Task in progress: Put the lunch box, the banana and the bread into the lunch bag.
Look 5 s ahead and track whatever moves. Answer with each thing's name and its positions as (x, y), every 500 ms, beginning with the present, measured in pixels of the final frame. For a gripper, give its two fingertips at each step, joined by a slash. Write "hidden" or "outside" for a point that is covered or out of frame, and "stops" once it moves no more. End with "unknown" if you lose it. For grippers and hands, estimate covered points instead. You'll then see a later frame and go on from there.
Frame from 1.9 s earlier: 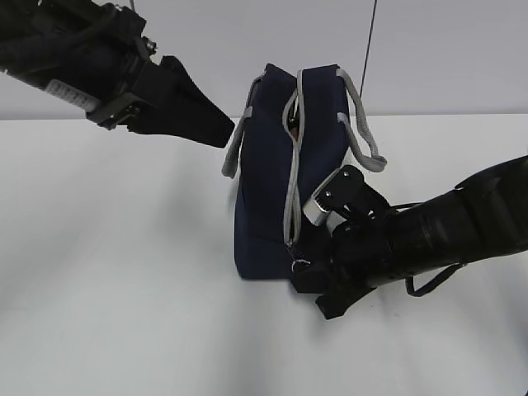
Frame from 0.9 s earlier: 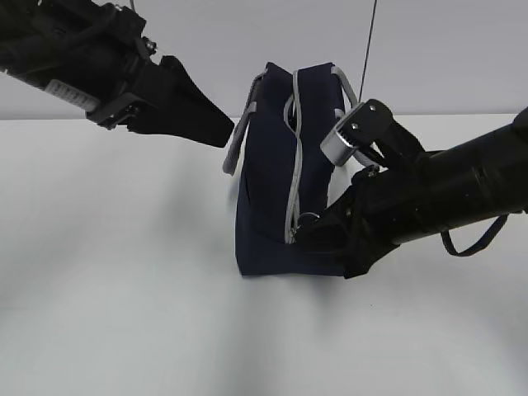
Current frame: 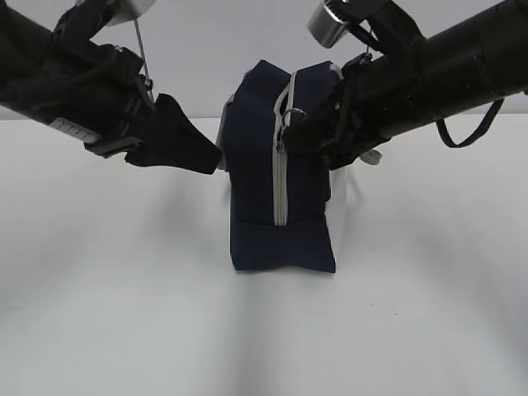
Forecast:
robot's left gripper: (200, 156)/(218, 163) (193, 172)/(211, 179) (194, 168)/(212, 176) (205, 183)/(227, 203) (221, 175)/(242, 199) (239, 176)/(261, 191) (253, 185)/(253, 185) (256, 186)/(256, 187) stops
robot's right gripper: (287, 141)/(287, 141) (289, 130)/(289, 130) (289, 130)/(289, 130) (289, 130)/(289, 130) (287, 140)/(287, 140) (287, 140)/(287, 140) (285, 139)/(285, 139) (279, 111)/(279, 111) (279, 117)/(279, 117) (276, 125)/(276, 125) (272, 138)/(272, 138)

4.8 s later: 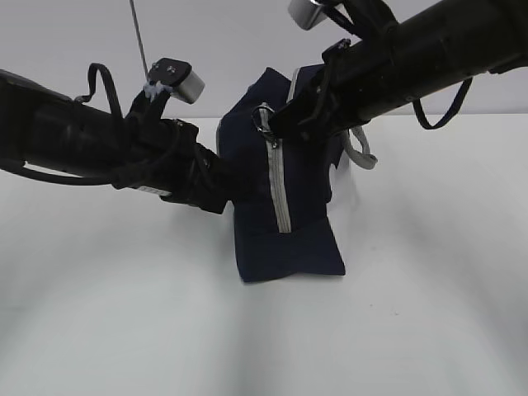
navy lunch bag with grey zipper: (285, 172) (286, 172) (286, 172) (287, 172) (285, 181) stops
robot's left gripper: (257, 189)/(257, 190) (257, 190)/(258, 190) (257, 190)/(258, 190) (260, 184)/(260, 185) (253, 207)/(254, 207) (246, 219)/(246, 219) (253, 210)/(253, 211) (254, 208)/(254, 208) (253, 208)/(253, 208) (255, 209)/(256, 210) (254, 213)/(254, 213)
robot's right gripper: (275, 129)/(275, 129) (272, 139)/(272, 138) (269, 145)/(271, 143) (265, 170)/(265, 170) (289, 207)/(293, 196) (264, 221)/(272, 200) (251, 219)/(260, 198) (248, 206)/(258, 187) (253, 194)/(253, 193) (261, 196)/(262, 195) (260, 200)/(266, 188)

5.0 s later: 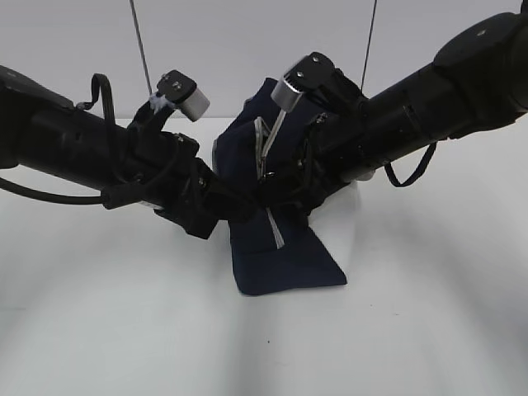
navy lunch bag with grey zipper: (285, 185) (285, 186) (286, 186) (288, 186) (290, 190) (293, 194) (294, 195) (296, 194) stops
robot's left gripper: (254, 213)/(254, 213) (254, 215)/(254, 215) (254, 215)/(254, 216) (254, 216)/(254, 216) (258, 217)/(259, 217) (258, 220)/(258, 221) (257, 232)/(257, 232) (251, 177)/(268, 171) (244, 124)/(264, 102) (260, 159)/(280, 141) (276, 156)/(278, 154)
robot's right gripper: (260, 200)/(266, 188) (264, 202)/(269, 189) (275, 202)/(275, 202) (290, 156)/(290, 156) (300, 121)/(300, 121) (303, 92)/(303, 92) (307, 75)/(307, 75) (310, 68)/(310, 68) (308, 70)/(308, 70) (307, 70)/(307, 70) (308, 75)/(308, 75)

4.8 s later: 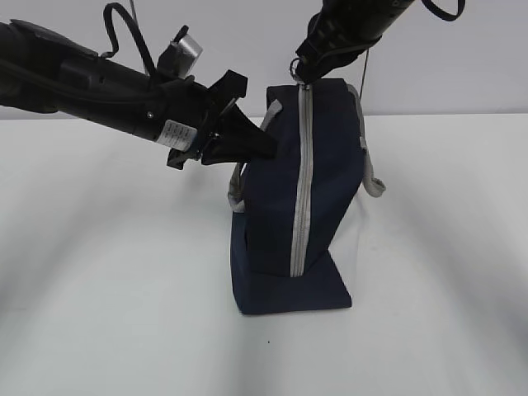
navy lunch bag with grey zipper: (299, 196) (300, 196) (300, 196) (298, 191) (296, 186) stops
robot's left gripper: (275, 157)/(279, 153) (278, 158)/(280, 157) (278, 166)/(280, 165) (273, 165)/(275, 164) (248, 172)/(270, 150) (236, 120)/(253, 89) (238, 105)/(260, 82) (276, 89)/(299, 67) (289, 83)/(290, 82) (293, 84)/(293, 83) (295, 85)/(295, 85)
robot's right gripper: (308, 74)/(308, 74) (302, 82)/(302, 82) (306, 69)/(306, 69) (308, 75)/(308, 75) (310, 56)/(310, 56) (307, 48)/(307, 48) (306, 47)/(306, 47) (306, 47)/(306, 47) (309, 46)/(309, 46) (314, 48)/(314, 48) (310, 62)/(310, 62)

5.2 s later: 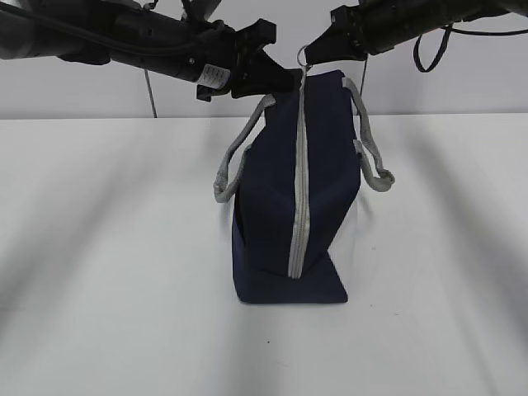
robot's left gripper: (297, 84)/(298, 84) (302, 78)/(302, 78) (291, 95)/(310, 82) (207, 67)/(231, 50) (121, 106)/(153, 103) (15, 159)/(56, 161) outside outside stops
robot's right gripper: (312, 58)/(312, 58) (313, 63)/(313, 63) (304, 47)/(320, 51) (333, 34)/(359, 44) (378, 69)/(413, 81) (431, 102)/(476, 114) outside outside stops

